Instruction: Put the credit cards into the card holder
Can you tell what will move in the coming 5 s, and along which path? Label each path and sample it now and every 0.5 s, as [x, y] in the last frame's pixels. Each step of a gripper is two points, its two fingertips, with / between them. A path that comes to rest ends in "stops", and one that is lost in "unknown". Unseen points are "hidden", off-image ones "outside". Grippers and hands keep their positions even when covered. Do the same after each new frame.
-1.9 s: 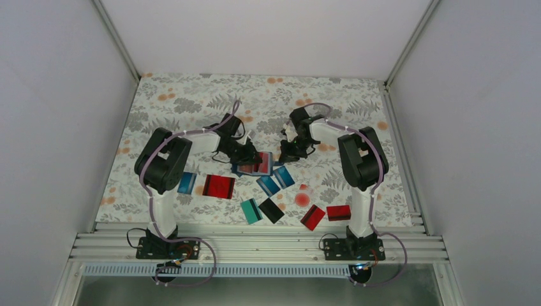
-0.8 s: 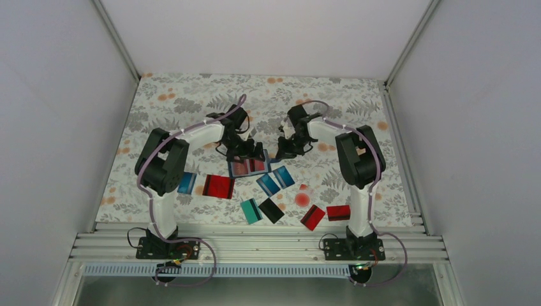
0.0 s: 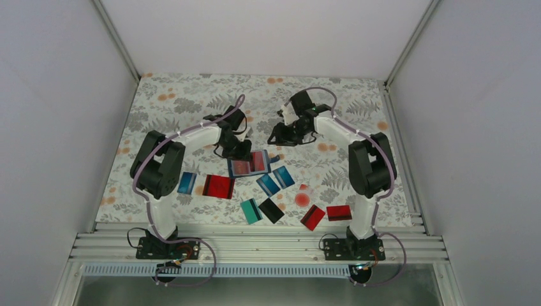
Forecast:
robot's left gripper: [249, 160]/[249, 160] [250, 163]/[250, 163] [250, 163]/[250, 163] [250, 163]/[250, 163] [250, 163]/[250, 163] [244, 158]/[244, 158] [232, 151]/[232, 151] [217, 156]/[217, 156] [205, 155]/[218, 152] [218, 190]/[232, 187] [220, 225]/[235, 221]
robot's right gripper: [268, 143]/[276, 144] [260, 151]/[266, 153] [259, 157]/[266, 158] [258, 160]/[265, 161] [257, 161]/[263, 162] [254, 161]/[260, 162] [248, 156]/[254, 158] [226, 158]/[232, 159] [225, 151]/[231, 151] [254, 187]/[260, 186] [251, 201]/[257, 199]

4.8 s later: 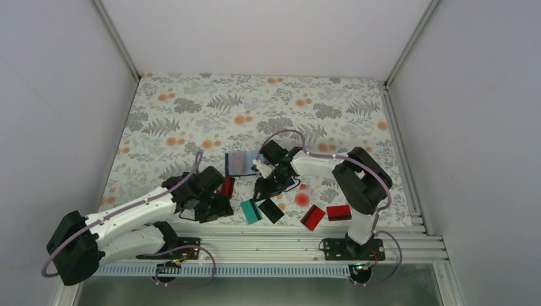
black card: [271, 210] [271, 210] [271, 210] [271, 210] [271, 210] [271, 210] [273, 211] [277, 212] [280, 213] stops
robot's left gripper: [218, 217]/[232, 213] [227, 228]/[241, 222] [230, 229]/[242, 222] [238, 228]/[246, 221] [241, 227]/[246, 222] [240, 226]/[245, 222] [240, 225]/[243, 222] [244, 209]/[247, 207] [246, 208]/[249, 206] [251, 208]/[254, 207] [254, 211]/[257, 211]
robot's right gripper: [254, 200]/[260, 198] [249, 205]/[255, 204] [247, 211]/[252, 209] [248, 215]/[252, 214] [249, 219]/[253, 217] [250, 220]/[254, 219] [250, 222]/[254, 221] [251, 224]/[254, 223] [251, 224]/[254, 224] [252, 225]/[256, 225] [255, 228]/[258, 227]

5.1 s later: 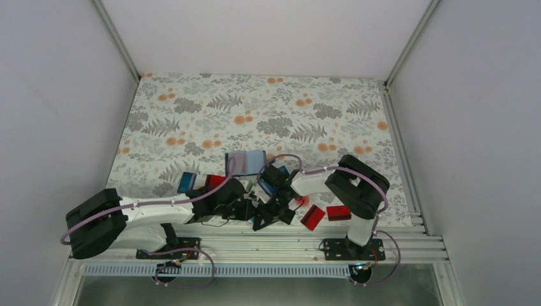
teal card: [255, 211] [255, 206] [240, 170] [233, 157] [236, 160] [237, 160] [236, 162] [236, 164] [238, 164] [240, 163] [242, 161]
robot's left gripper: [256, 212]/[257, 212] [255, 205]/[255, 205] [234, 164]/[234, 164] [232, 158]/[232, 158] [236, 161]/[236, 161] [237, 160]/[237, 160] [235, 163]/[235, 163] [235, 165]/[235, 165] [236, 165]/[236, 165] [238, 164]/[238, 164] [241, 161]/[241, 161]
robot's right gripper: [255, 229]/[258, 228] [256, 219]/[260, 218] [261, 168]/[267, 167] [265, 154]/[272, 155] [265, 157]/[275, 158] [270, 156]/[281, 157] [272, 158]/[282, 158] [273, 160]/[282, 160] [274, 161]/[276, 161] stops

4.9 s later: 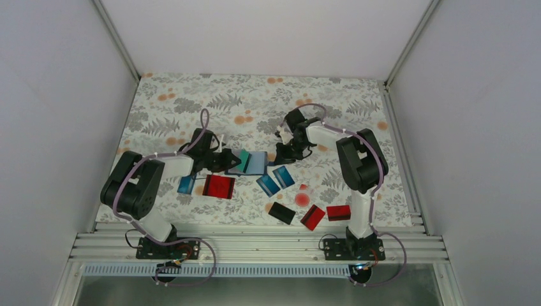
robot's right gripper: [276, 163]/[276, 163] [275, 164]/[276, 164] [275, 164]/[276, 164] [274, 165]/[275, 165] [274, 167]/[274, 167] [274, 168]/[275, 168] [270, 164]/[278, 164] [267, 157]/[274, 158] [266, 166]/[269, 167] stops

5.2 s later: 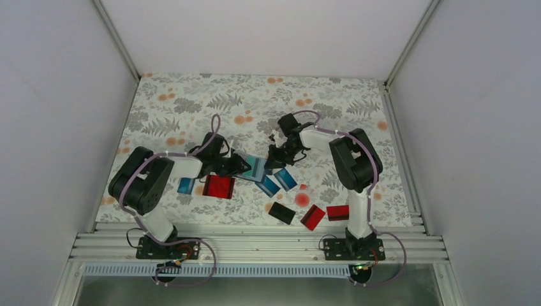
robot's left gripper: [247, 170]/[251, 168] [243, 166]/[254, 165] [244, 165]/[256, 166] [247, 166]/[259, 167] [244, 162]/[258, 162] [241, 154]/[256, 154] [242, 156]/[242, 156] [243, 161]/[243, 161] stops
robot's right gripper: [266, 168]/[267, 168] [264, 168]/[265, 169] [263, 168]/[264, 169] [263, 168]/[264, 168] [259, 160]/[260, 160] [260, 153]/[264, 154] [256, 150]/[260, 152] [255, 153]/[259, 155] [255, 157]/[260, 159] stops

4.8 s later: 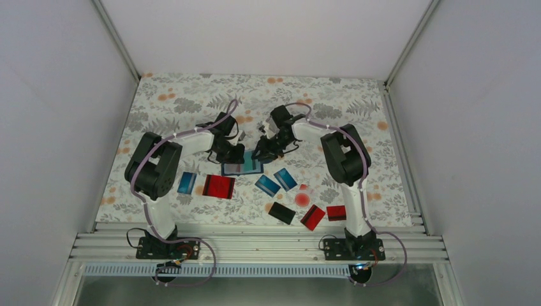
robot's left gripper: [244, 162]/[244, 162] [241, 158]/[241, 158] [225, 154]/[227, 154] [227, 163]/[231, 163] [241, 163]/[244, 164] [243, 164]/[245, 164] [243, 166]/[246, 166] [244, 166]/[246, 166] [245, 165]/[247, 165] [244, 163]/[246, 163] [241, 160]/[243, 160]
robot's right gripper: [252, 158]/[257, 160] [246, 157]/[250, 158] [226, 156]/[232, 158] [238, 156]/[245, 157] [253, 156]/[262, 158] [254, 156]/[263, 158] [254, 155]/[259, 156] [254, 151]/[255, 152] [250, 153]/[253, 154] [249, 145]/[255, 146] [249, 148]/[253, 149]

